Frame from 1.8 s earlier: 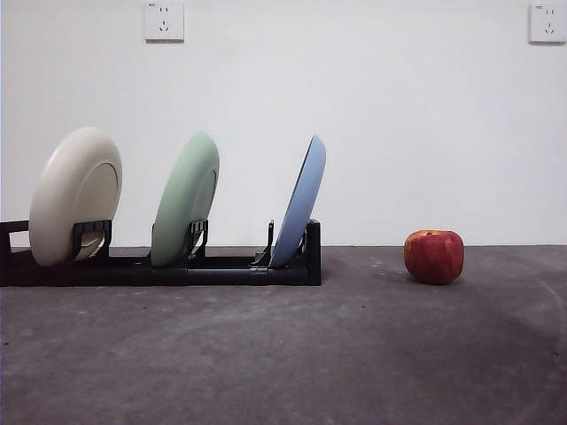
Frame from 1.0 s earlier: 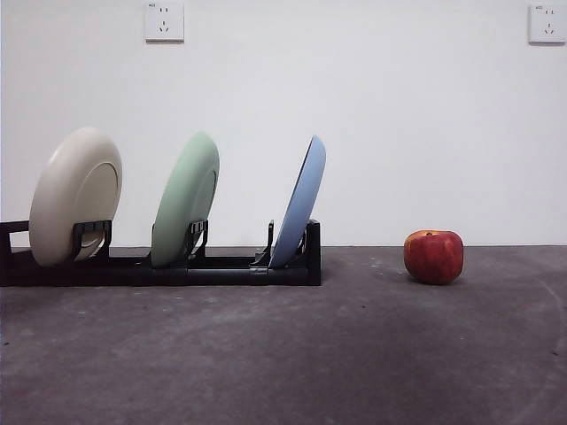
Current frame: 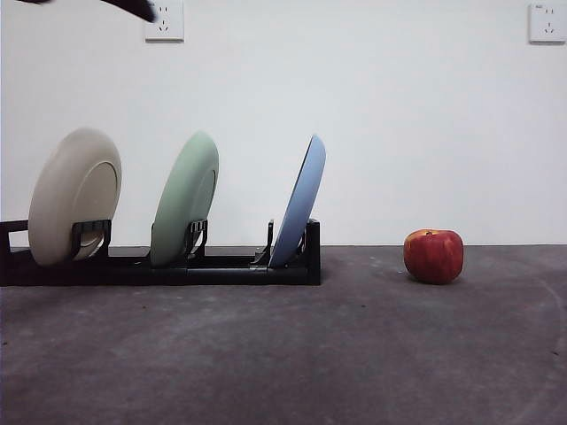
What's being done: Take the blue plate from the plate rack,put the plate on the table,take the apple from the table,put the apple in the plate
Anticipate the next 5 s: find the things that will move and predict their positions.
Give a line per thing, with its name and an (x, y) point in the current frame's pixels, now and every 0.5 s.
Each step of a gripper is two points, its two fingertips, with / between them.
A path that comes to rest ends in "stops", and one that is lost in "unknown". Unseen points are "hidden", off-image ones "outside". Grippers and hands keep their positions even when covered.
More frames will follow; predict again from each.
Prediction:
blue plate: (299, 202) (299, 202) (299, 202) (299, 202) (298, 200) (298, 84) (259, 44) (214, 205) (221, 294) (227, 327) (224, 335)
left gripper: (154, 20)/(172, 0) (230, 88)/(251, 70) (292, 147)/(317, 130) (303, 159)/(326, 152) (311, 149)/(326, 151) outside outside (252, 236)/(259, 243) (269, 291)/(276, 302) (264, 332)/(281, 356) (284, 238)/(319, 241)

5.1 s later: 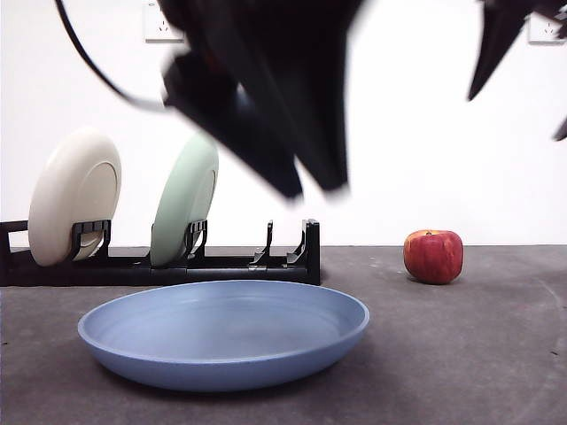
red apple: (433, 257) (433, 257) (433, 257) (426, 224) (364, 133) (257, 214) (230, 272) (230, 293) stops
right gripper: (470, 99)/(555, 139) (397, 186)/(469, 195) (399, 245)/(465, 249) (395, 233)/(453, 235) (327, 143)/(398, 145) (208, 226)/(300, 230) (178, 291)/(277, 288) (178, 309)/(289, 305) (217, 171)/(327, 181) outside outside

